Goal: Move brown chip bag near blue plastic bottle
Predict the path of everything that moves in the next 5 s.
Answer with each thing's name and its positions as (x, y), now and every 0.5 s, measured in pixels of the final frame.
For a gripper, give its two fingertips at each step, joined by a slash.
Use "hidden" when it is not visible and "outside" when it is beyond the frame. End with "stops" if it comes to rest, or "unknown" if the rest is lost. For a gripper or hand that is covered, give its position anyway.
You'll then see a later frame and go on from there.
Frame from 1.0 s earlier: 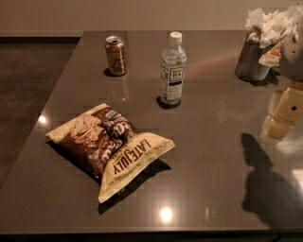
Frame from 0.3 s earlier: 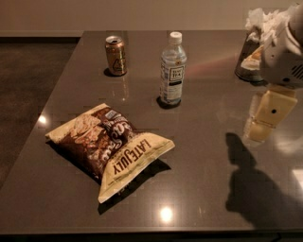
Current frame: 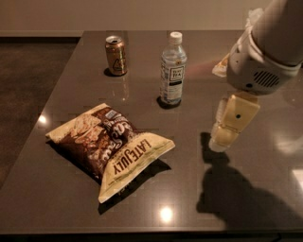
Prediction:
brown chip bag: (108, 147) (108, 147) (108, 147) (108, 147) (108, 147) (108, 142) (118, 132) (134, 122) (152, 116) (159, 116) (165, 116)
robot gripper: (215, 148)/(214, 72) (169, 155)/(176, 81) (128, 168)/(143, 96) (116, 176)/(131, 109) (116, 181)/(130, 118) (126, 173)/(134, 136) (141, 156)/(145, 140) (160, 140)/(161, 133) (181, 129)/(181, 122) (188, 129)/(188, 121) (196, 128)/(195, 121)

